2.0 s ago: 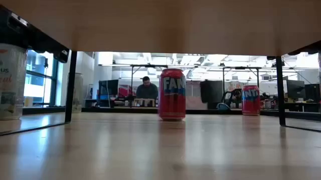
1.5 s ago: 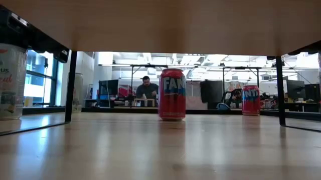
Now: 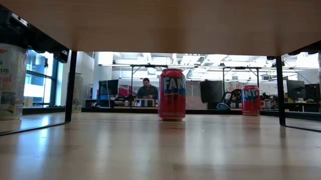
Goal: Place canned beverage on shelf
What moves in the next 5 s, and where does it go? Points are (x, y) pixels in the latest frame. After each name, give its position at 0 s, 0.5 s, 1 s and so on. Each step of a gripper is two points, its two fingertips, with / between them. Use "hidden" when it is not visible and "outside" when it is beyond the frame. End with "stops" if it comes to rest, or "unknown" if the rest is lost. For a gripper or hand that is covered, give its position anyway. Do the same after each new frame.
right gripper: outside outside outside outside outside outside (239, 76)/(258, 75) (239, 85)/(259, 83) (238, 87)/(258, 85) (241, 94)/(260, 91) (242, 96)/(261, 93)

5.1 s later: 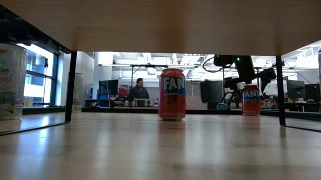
red Fanta can: (251, 100) (252, 100) (248, 91) (247, 73) hidden hidden hidden hidden hidden hidden hidden
right gripper: (242, 96)/(261, 93) (243, 97)/(261, 93) (239, 87)/(257, 85) (236, 69)/(255, 66) outside outside outside outside outside outside outside

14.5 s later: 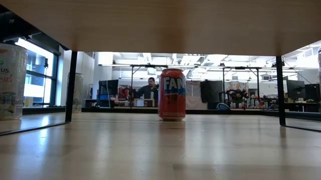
right gripper: outside outside outside outside outside (149, 60)/(167, 64) (150, 71)/(170, 71) (154, 76)/(175, 76) (154, 82)/(176, 83) (156, 87)/(177, 88) (155, 93)/(176, 94)

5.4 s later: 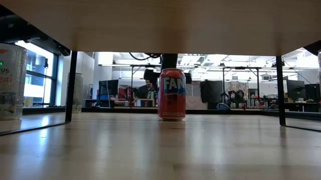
red soda can: (167, 100) (165, 91) (154, 54) hidden hidden hidden hidden hidden hidden hidden hidden
right gripper: (157, 93)/(176, 94) (155, 85)/(174, 86) outside outside outside outside outside outside outside outside outside

